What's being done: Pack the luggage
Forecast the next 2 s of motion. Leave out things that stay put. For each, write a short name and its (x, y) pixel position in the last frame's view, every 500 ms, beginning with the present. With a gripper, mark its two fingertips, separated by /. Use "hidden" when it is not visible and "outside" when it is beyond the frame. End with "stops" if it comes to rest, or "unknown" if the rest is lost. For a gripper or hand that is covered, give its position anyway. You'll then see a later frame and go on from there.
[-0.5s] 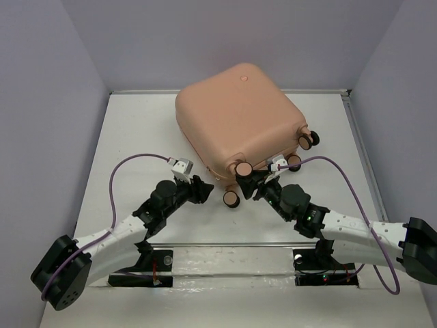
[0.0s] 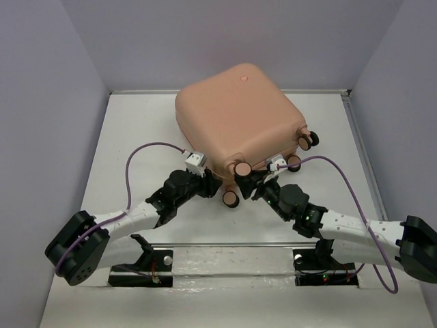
pink wheeled suitcase: (242, 126) (242, 126) (236, 126) (230, 124) (230, 124)
robot's left gripper: (214, 177)/(222, 181) (209, 176)/(209, 176) (202, 170)/(202, 170) (156, 155)/(172, 147) (135, 143)/(156, 136)
robot's right gripper: (234, 178)/(245, 172) (234, 179)/(244, 173) (234, 181)/(244, 174) (238, 179)/(238, 179) (235, 180)/(248, 169)

